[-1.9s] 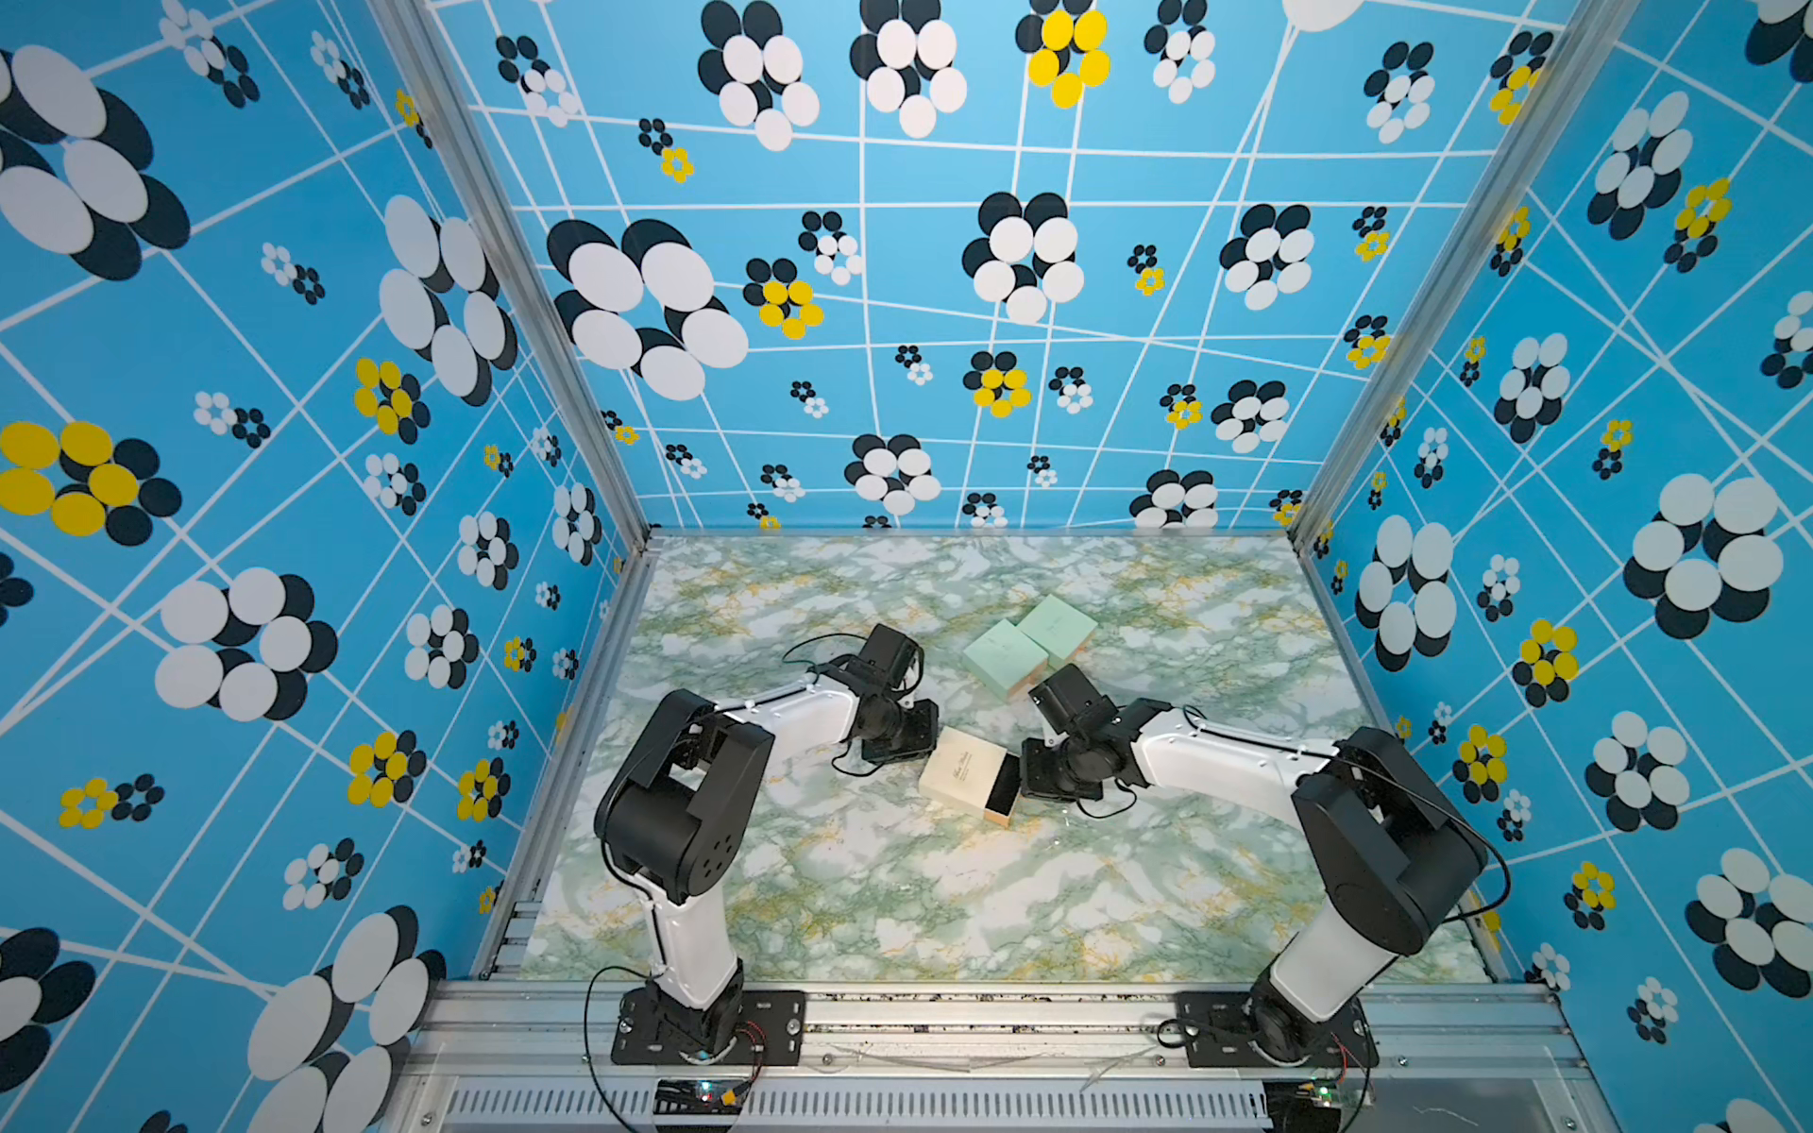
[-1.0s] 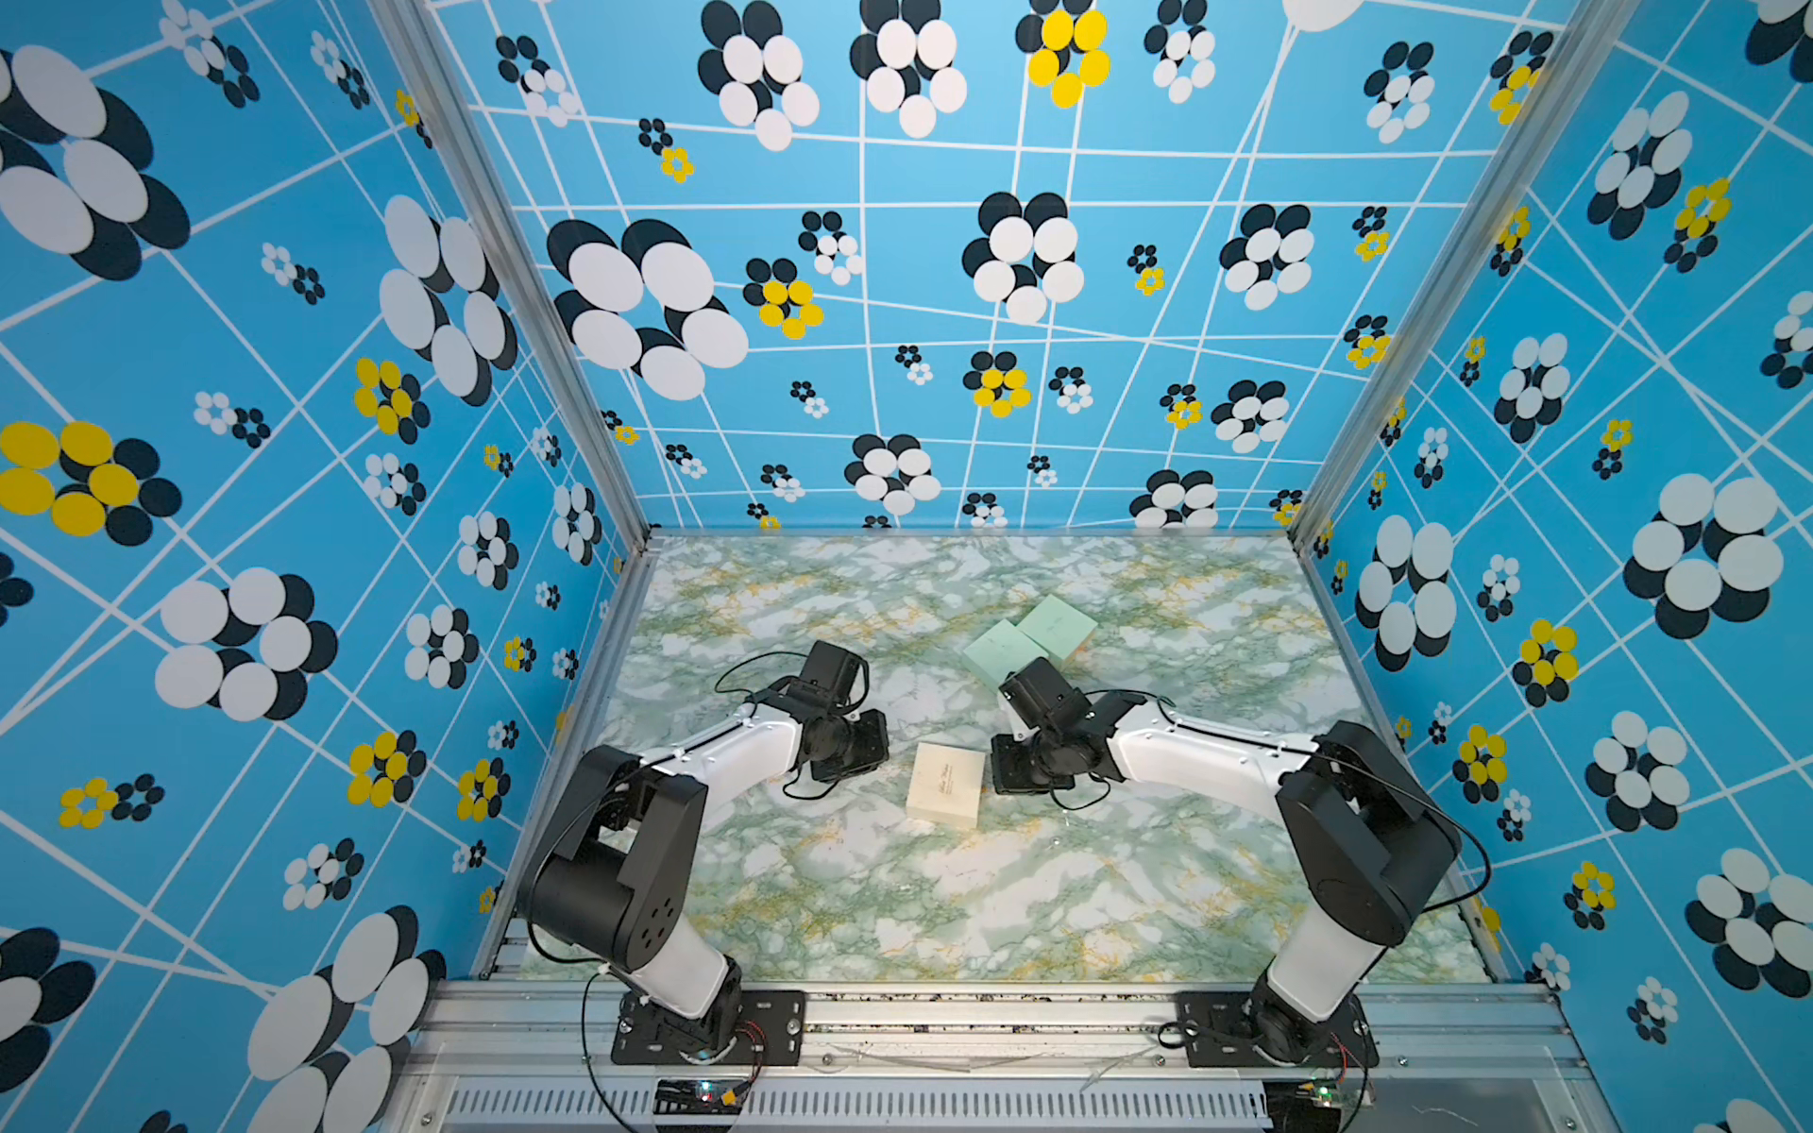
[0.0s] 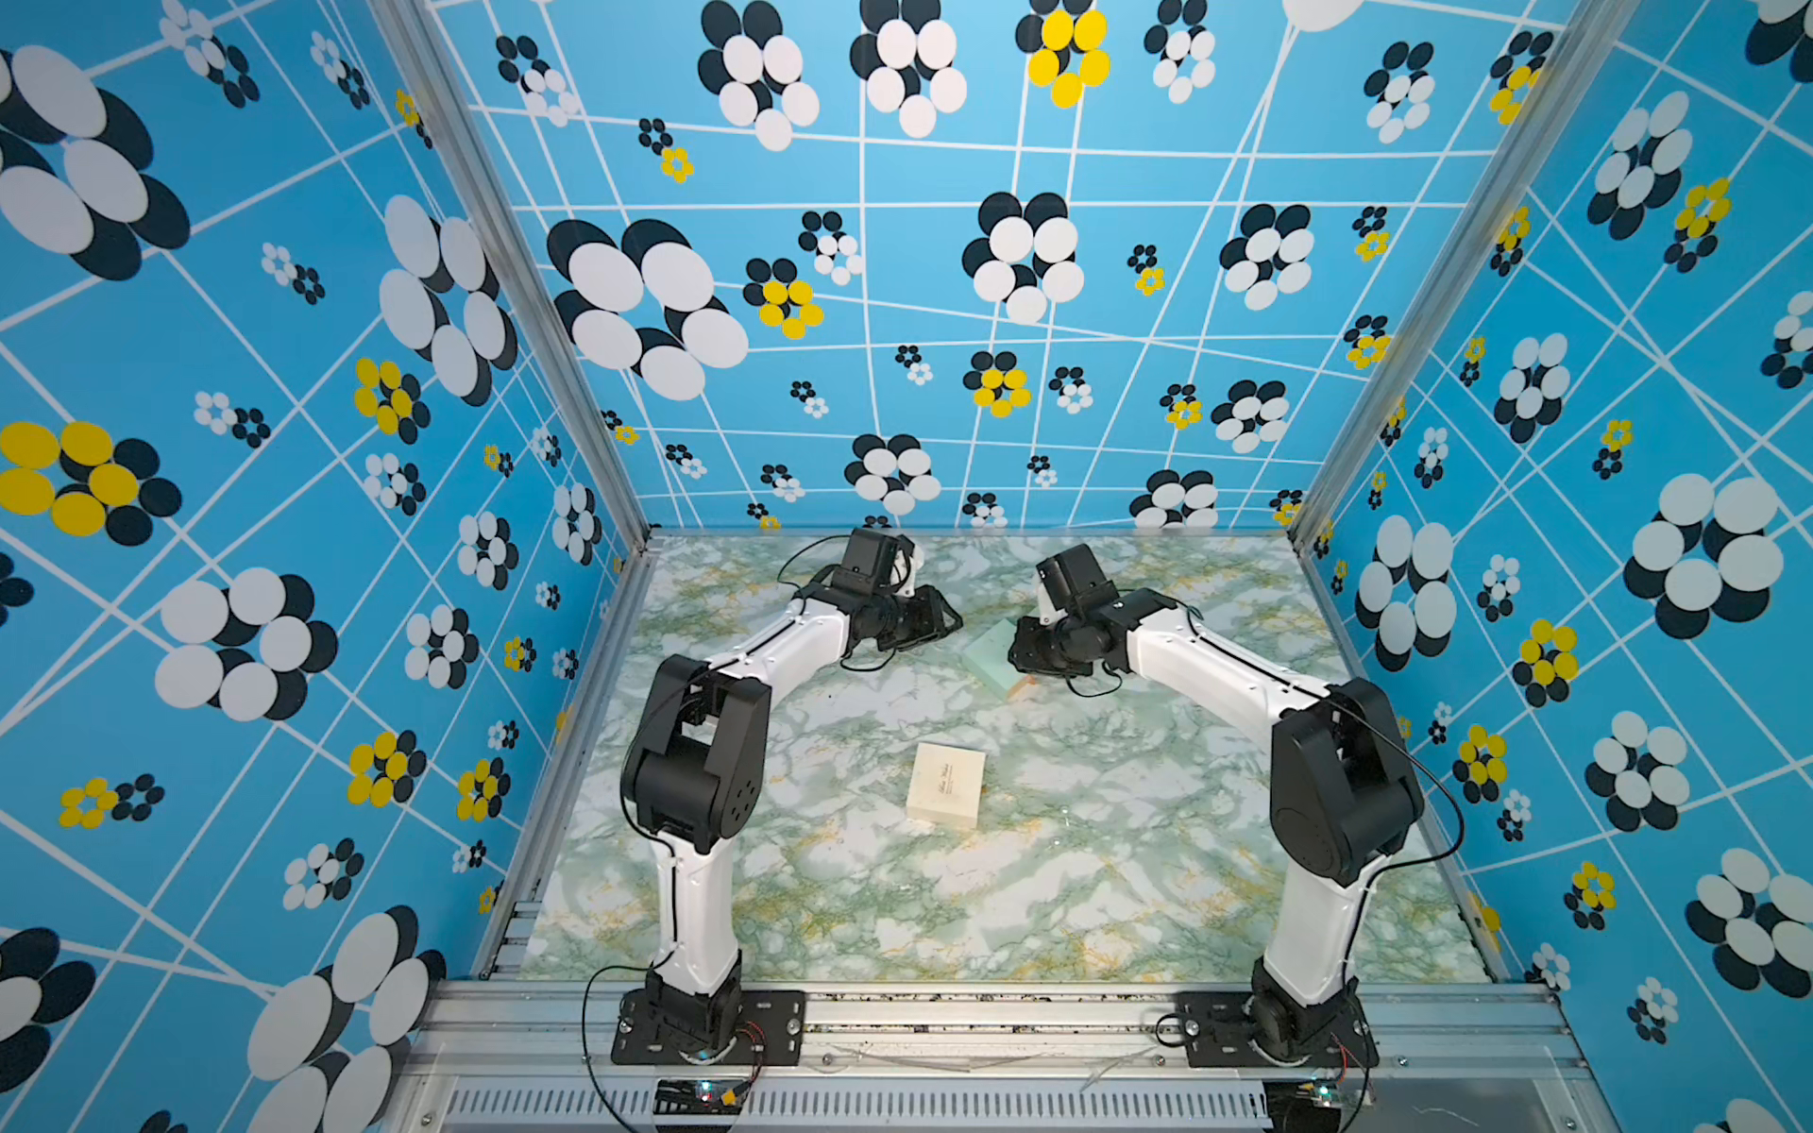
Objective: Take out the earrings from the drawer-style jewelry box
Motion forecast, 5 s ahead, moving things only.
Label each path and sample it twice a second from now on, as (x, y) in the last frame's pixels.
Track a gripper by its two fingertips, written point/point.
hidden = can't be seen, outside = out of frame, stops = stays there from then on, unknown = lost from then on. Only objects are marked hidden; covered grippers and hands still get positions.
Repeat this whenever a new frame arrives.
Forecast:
mint green jewelry box: (1006, 657) (1003, 657) (996, 661) (989, 665) (986, 675) (983, 692) (976, 713) (983, 722) stops
robot's left gripper: (942, 629)/(961, 622) (953, 626)/(970, 618) (959, 628)/(974, 621) (973, 637)/(987, 631) (964, 655)/(977, 649) (960, 683)/(974, 678) (954, 701)/(968, 697) (953, 717)/(968, 713) (966, 688)/(972, 687) (992, 716)/(992, 716) (986, 719)/(986, 719)
robot's right gripper: (1011, 656)/(1032, 659) (1020, 652)/(1041, 658) (1019, 661)/(1039, 668) (1012, 661)/(1031, 667) (1005, 665)/(1022, 671) (1001, 687)/(1018, 692) (995, 725)/(1013, 729) (1002, 724)/(1022, 727) (1033, 718)/(1050, 722) (1029, 728)/(1042, 731) (1022, 726)/(1034, 730)

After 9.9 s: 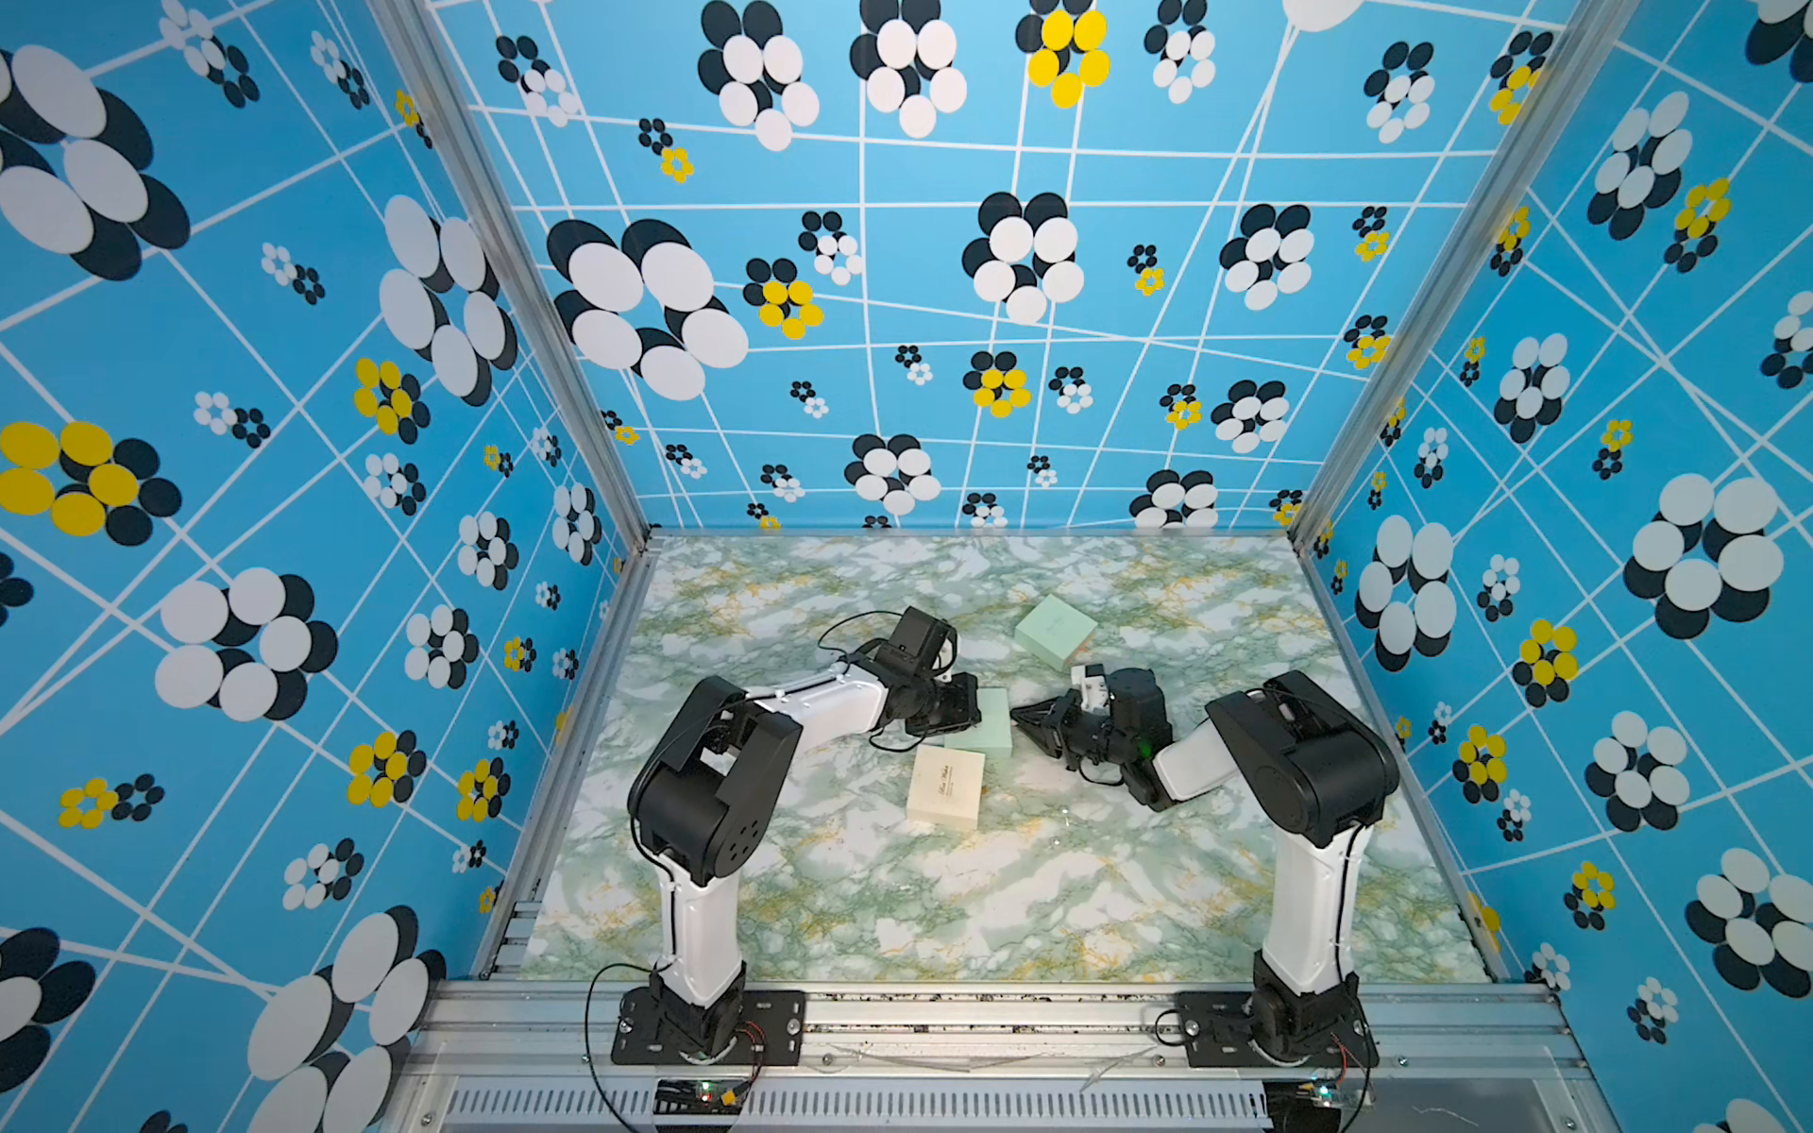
robot's right gripper: (1012, 714)/(1013, 719) (1012, 715)/(1014, 720) (1013, 717)/(1014, 721) (1014, 719)/(1014, 719) (1025, 731)/(1026, 731) (1053, 740)/(1054, 740) (1076, 747)/(1077, 747) (1072, 739)/(1087, 744) (1041, 712)/(1053, 715) (1045, 744)/(1055, 746) (1042, 748)/(1052, 749)

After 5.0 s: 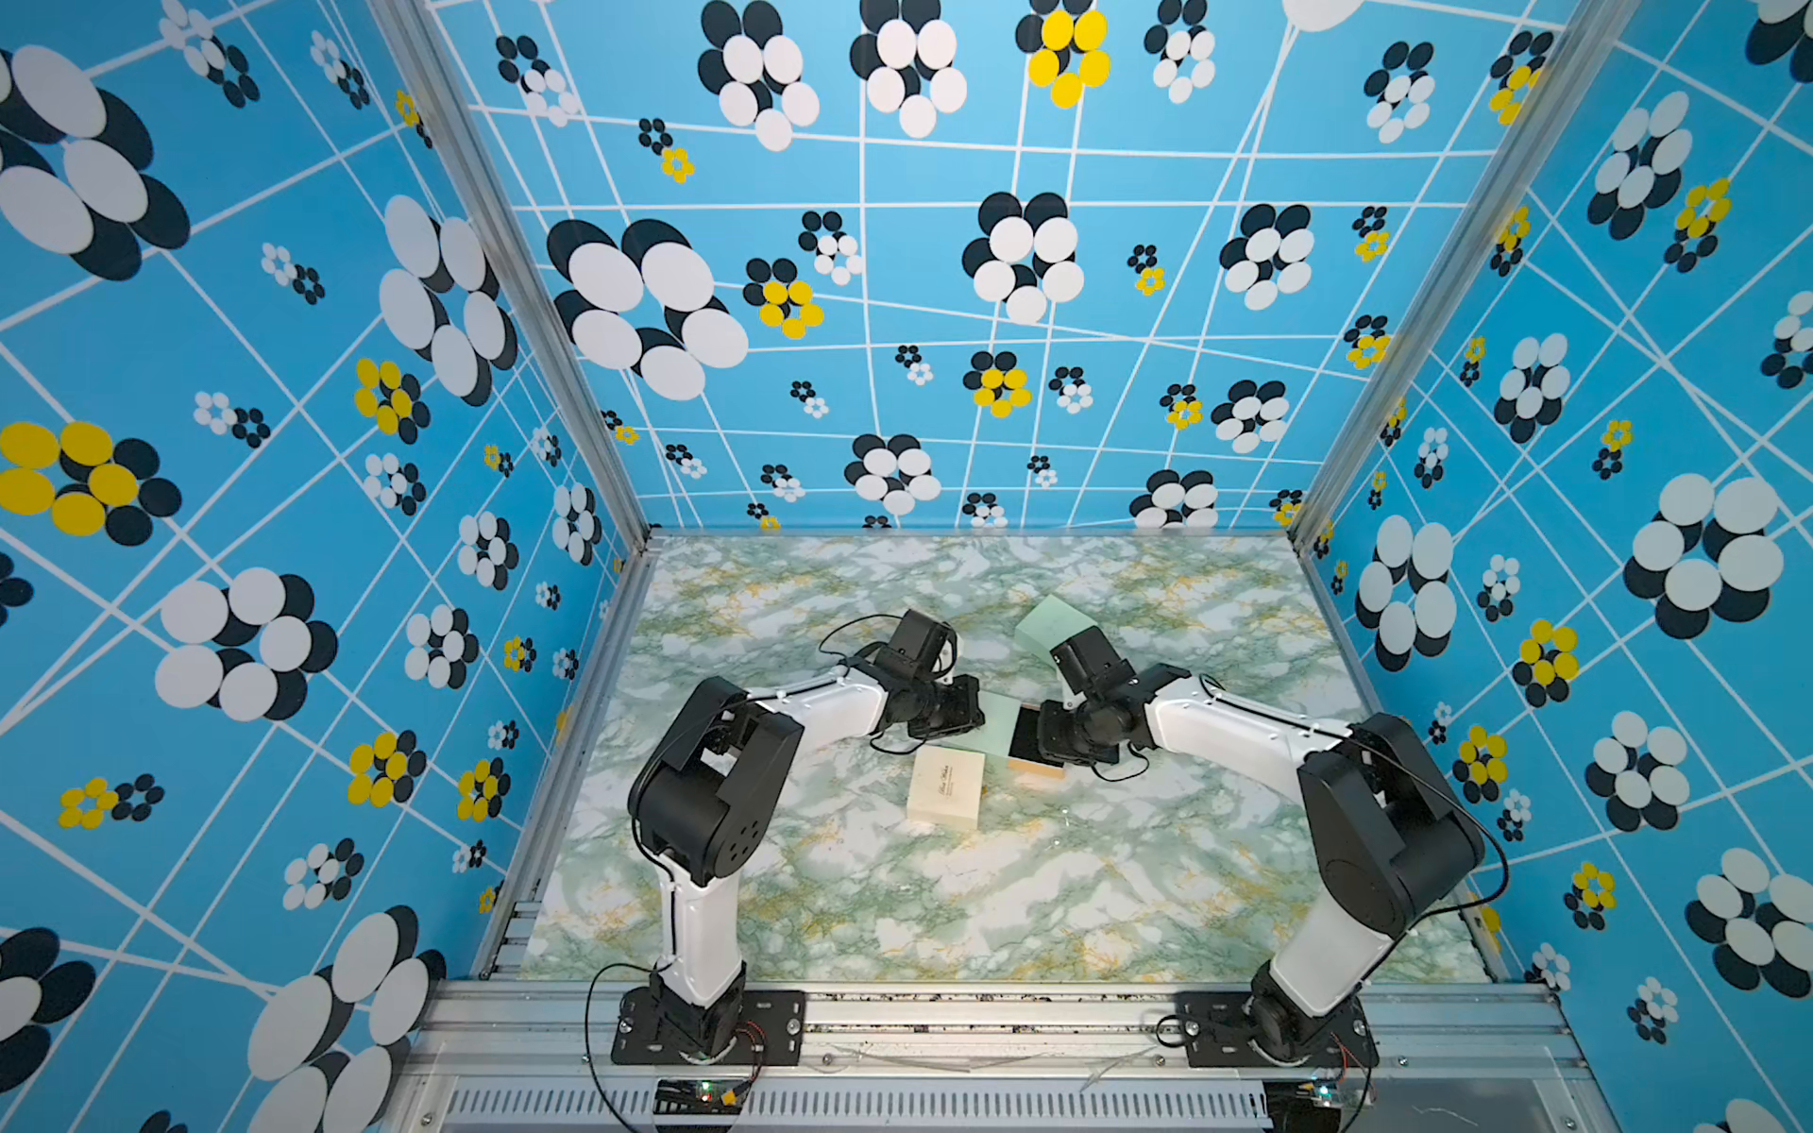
robot's right gripper: (1042, 748)/(1052, 749) (1042, 752)/(1052, 753) (1043, 753)/(1051, 754) (1045, 753)/(1049, 754) (1047, 747)/(1050, 748) (1047, 742)/(1049, 742) (1049, 731)/(1052, 731) (1091, 746)/(1094, 747) (1081, 772)/(1083, 773) stops

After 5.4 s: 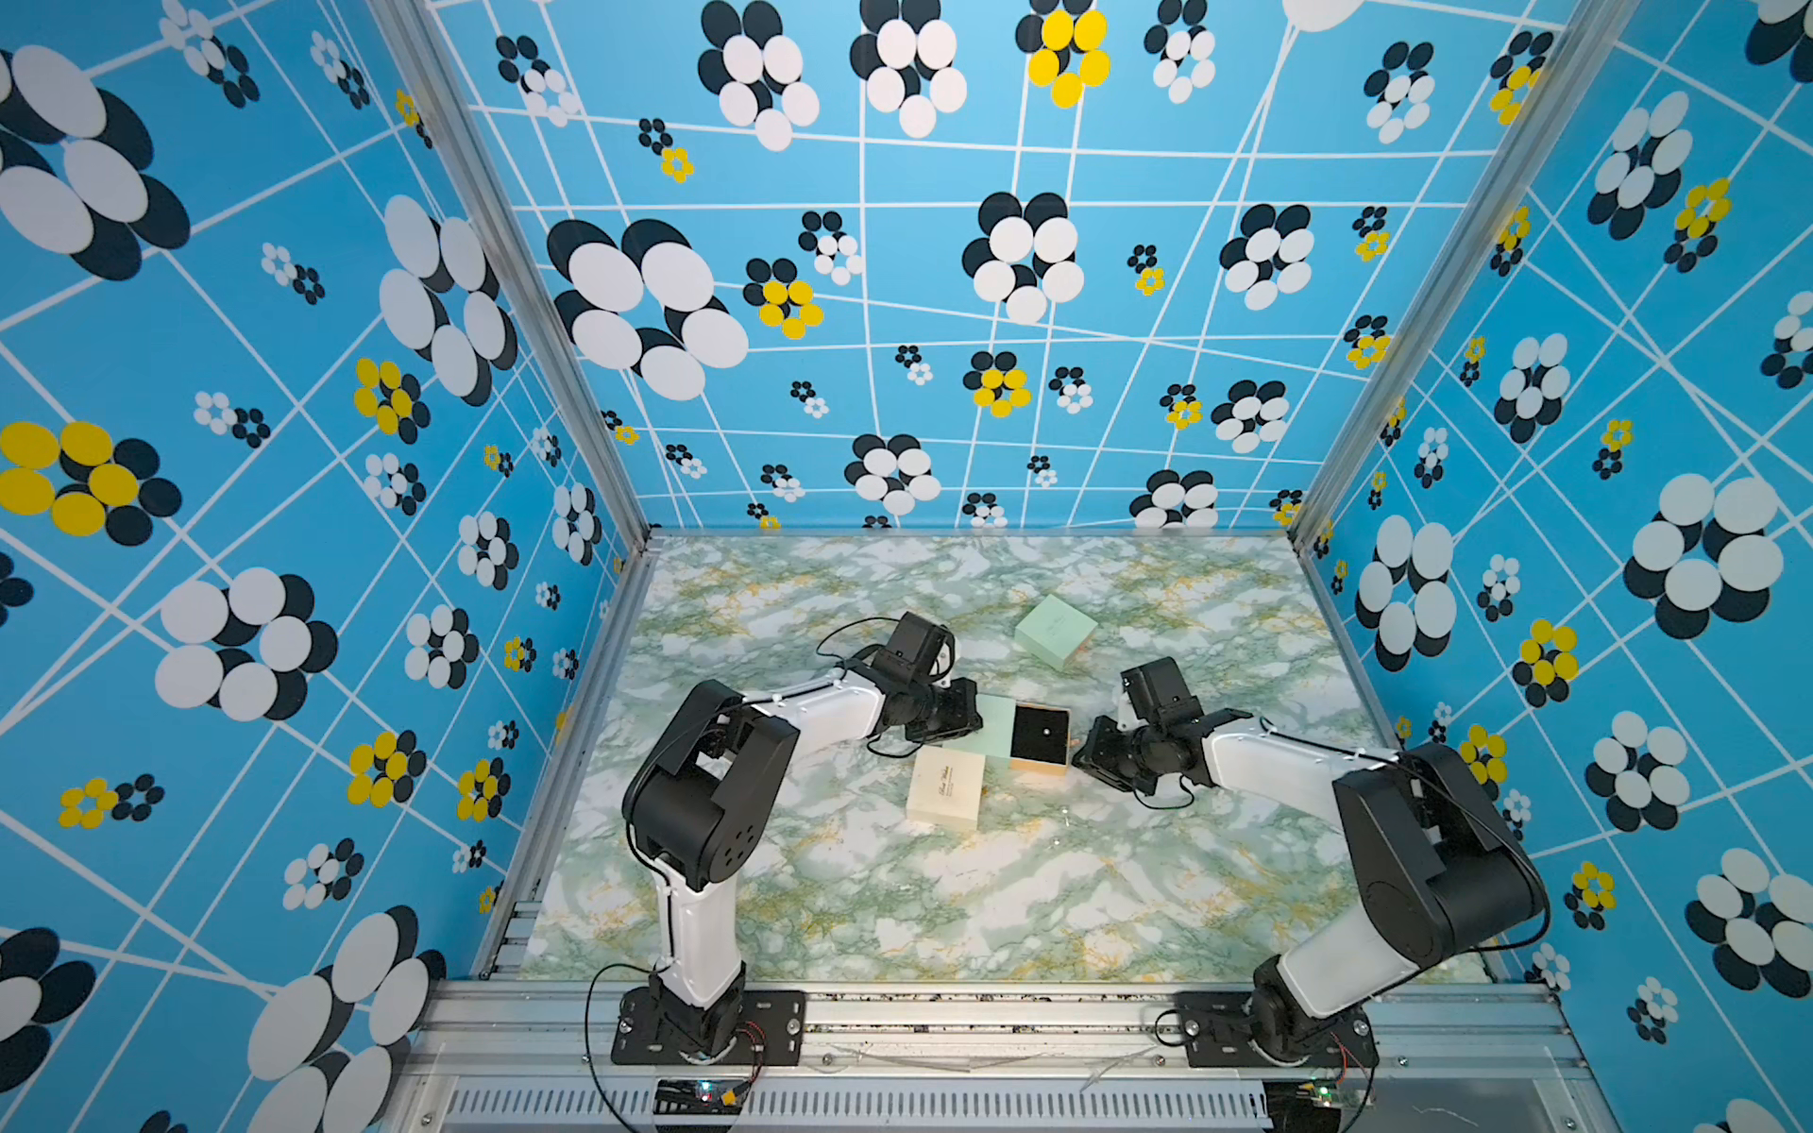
robot's right gripper: (1074, 762)/(1085, 768) (1077, 748)/(1091, 754) (1079, 715)/(1093, 721) (1057, 706)/(1072, 709) (1047, 715)/(1062, 716) (1044, 723)/(1057, 724) stops

